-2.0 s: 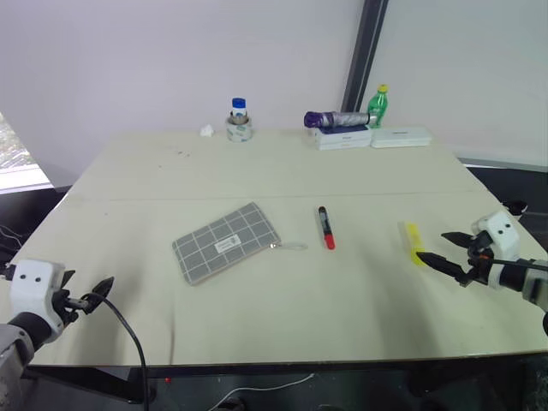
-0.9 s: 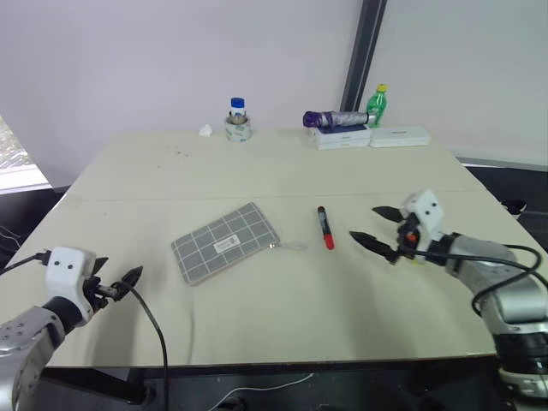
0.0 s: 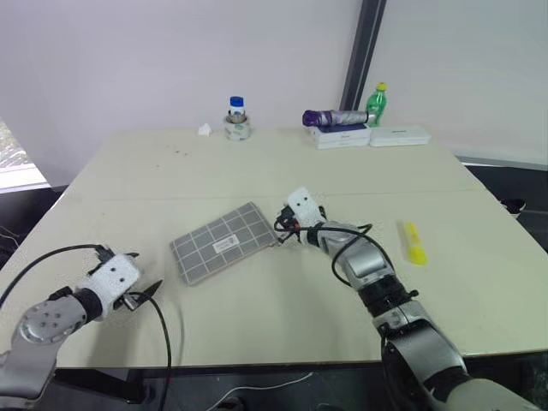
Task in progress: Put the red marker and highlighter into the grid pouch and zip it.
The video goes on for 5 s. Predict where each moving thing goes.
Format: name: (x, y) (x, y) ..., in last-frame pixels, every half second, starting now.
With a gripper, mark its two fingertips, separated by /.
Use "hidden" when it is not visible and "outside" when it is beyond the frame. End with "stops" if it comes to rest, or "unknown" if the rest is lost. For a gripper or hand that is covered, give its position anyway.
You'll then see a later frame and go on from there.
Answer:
gray grid pouch: (226, 243) (221, 243) (221, 243) (220, 244) (218, 243) (225, 236) (247, 225) (255, 224) (261, 223) (284, 238) (244, 199)
left gripper: (140, 254)/(164, 279) (163, 247)/(174, 278) (181, 245)/(189, 280) (192, 245)/(197, 280) (200, 255)/(201, 274) (206, 253)/(206, 260) (219, 236)/(223, 241) (226, 235)/(230, 241) (230, 235)/(234, 241) (241, 229)/(247, 234) (221, 217)/(228, 219)
right gripper: (274, 228)/(283, 215) (268, 229)/(276, 220) (267, 228)/(274, 220) (266, 229)/(273, 221) (270, 225)/(276, 216) (278, 220)/(286, 208) (285, 223)/(301, 210) (276, 225)/(288, 216) (266, 226)/(274, 221) (242, 253)/(247, 247) (257, 241)/(270, 218)

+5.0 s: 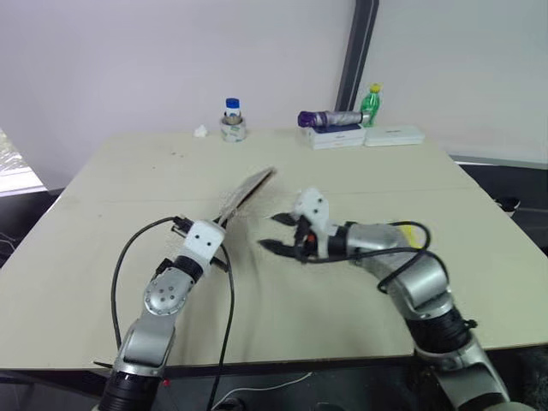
gray grid pouch: (244, 199) (252, 209) (257, 213) (273, 213) (277, 218) (289, 236) (298, 230) (306, 210) (303, 209) (301, 208) (310, 215)
red-capped black marker: hidden (324, 227) (325, 225) (325, 209) (315, 221) (309, 243) (302, 231) (315, 198) (310, 199) (306, 199) (314, 213)
yellow highlighter: (411, 241) (413, 242) (415, 243) hidden hidden (415, 243) hidden (413, 242) (403, 235) (393, 229) (357, 220)
left gripper: (221, 217)/(228, 219) (230, 222)/(236, 224) (236, 226)/(242, 229) (248, 224)/(255, 228) (253, 230)/(259, 234) (270, 251)/(273, 257) (273, 246)/(278, 251) (275, 219)/(283, 223) (274, 219)/(281, 222) (273, 218)/(279, 222) (283, 228)/(289, 233)
right gripper: (257, 241)/(270, 218) (309, 235)/(324, 219) (325, 232)/(330, 226) (333, 221)/(338, 216) (323, 231)/(328, 225) (314, 250)/(315, 239) (319, 252)/(329, 221) (369, 226)/(394, 206) (381, 233)/(398, 219) (394, 241)/(402, 232) (360, 232)/(369, 218)

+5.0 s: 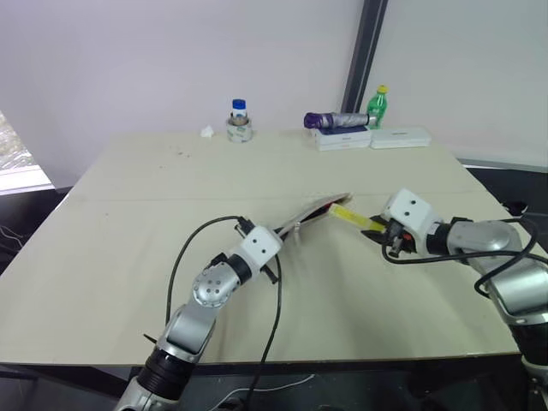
gray grid pouch: (310, 215) (309, 223) (309, 225) (309, 226) (312, 232) (310, 242) (315, 225) (322, 217) (326, 220) (326, 225) (315, 234)
red-capped black marker: (314, 213) hidden hidden hidden hidden hidden (324, 223) hidden hidden hidden hidden
yellow highlighter: (357, 220) (354, 224) (352, 228) (351, 232) (348, 241) (341, 253) (323, 224) hidden hidden hidden hidden
left gripper: (283, 228)/(289, 233) (283, 234)/(288, 239) (284, 236)/(288, 241) (285, 238)/(289, 244) (289, 246)/(293, 252) (295, 256)/(297, 263) (289, 234)/(294, 239) (297, 223)/(304, 226) (304, 222)/(310, 224) (299, 223)/(306, 226) (282, 228)/(289, 231)
right gripper: (360, 232)/(369, 218) (357, 236)/(366, 223) (355, 240)/(364, 227) (354, 244)/(362, 231) (349, 252)/(356, 237) (331, 261)/(337, 244) (347, 238)/(360, 201) (331, 237)/(344, 209) (312, 238)/(325, 220) (329, 224)/(334, 217) (379, 194)/(383, 191)

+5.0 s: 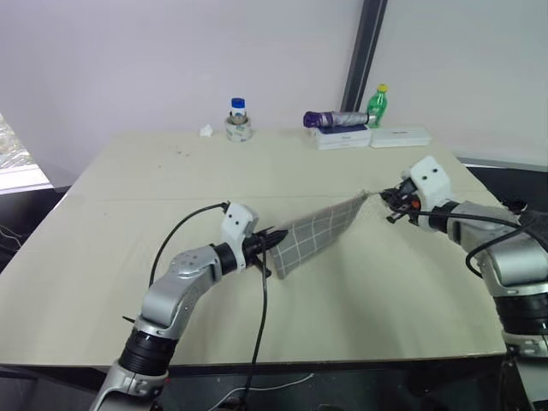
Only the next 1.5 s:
gray grid pouch: (315, 234) (301, 231) (287, 229) (279, 229)
left gripper: (282, 228)/(289, 231) (266, 223)/(279, 232) (250, 219)/(270, 234) (229, 220)/(253, 237)
right gripper: (379, 194)/(383, 191) (372, 211)/(382, 200) (364, 227)/(382, 210) (356, 240)/(377, 218)

